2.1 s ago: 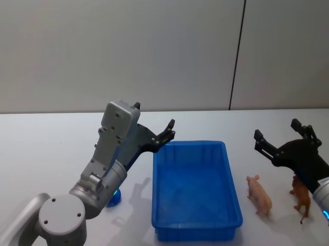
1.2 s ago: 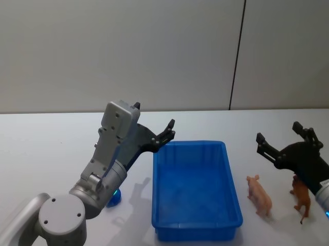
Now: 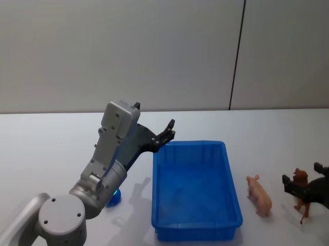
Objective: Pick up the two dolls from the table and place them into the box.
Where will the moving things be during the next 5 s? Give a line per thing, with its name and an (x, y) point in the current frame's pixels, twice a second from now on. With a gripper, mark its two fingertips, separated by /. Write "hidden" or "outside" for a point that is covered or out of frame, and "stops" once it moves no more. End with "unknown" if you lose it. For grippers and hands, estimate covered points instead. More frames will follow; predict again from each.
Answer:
brown toy lion: (301, 191) (301, 191) (301, 191) (299, 179) (296, 164) (293, 150) (263, 137) (229, 135) (208, 146) (196, 166) (188, 177)
robot's right gripper: (284, 179)/(314, 167) (288, 192)/(317, 182) (285, 200)/(312, 191) (287, 199)/(303, 194) (293, 186)/(302, 183) (286, 158)/(295, 153) (258, 139)/(267, 132) (223, 140)/(231, 132) (198, 153)/(209, 141) (193, 157)/(212, 134) (213, 151)/(234, 129)

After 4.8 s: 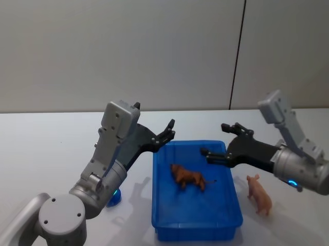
pink toy pig: (260, 196) (260, 196) (260, 196) (260, 196) (260, 196) (260, 196) (259, 194) (258, 180) (256, 158) (231, 139) (211, 162)
robot's right gripper: (203, 152)/(223, 129) (229, 155)/(251, 135) (247, 176)/(271, 157) (253, 196)/(277, 178) (254, 207)/(278, 191) (248, 211)/(270, 197) (251, 208)/(264, 200) (256, 199)/(265, 193) (252, 173)/(261, 166) (228, 149)/(237, 141) (206, 151)/(214, 142)

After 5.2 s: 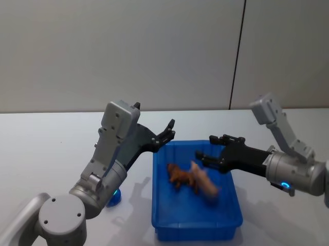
pink toy pig: (204, 182) (203, 187) (202, 191) (200, 195) stops
robot's left gripper: (138, 103)/(171, 120) (138, 104)/(171, 120) (138, 104)/(171, 120) (138, 104)/(171, 120) (127, 111)/(160, 127) (99, 142)/(133, 154) (85, 170)/(119, 179) (88, 179)/(120, 187) (91, 182)/(121, 190) (96, 183)/(123, 191) (104, 184)/(120, 189)
robot's right gripper: (199, 155)/(211, 142) (194, 154)/(214, 133) (220, 146)/(242, 126) (241, 148)/(264, 130) (248, 150)/(271, 131) (250, 150)/(274, 131) stops

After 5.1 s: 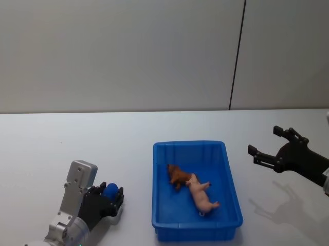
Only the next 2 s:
small round blue toy: (111, 194) (113, 173) (128, 146) (167, 124) (195, 124)
robot's left gripper: (105, 184)/(120, 189) (105, 173)/(117, 178) (119, 134)/(129, 139) (163, 109)/(170, 114) (198, 111)/(213, 124)

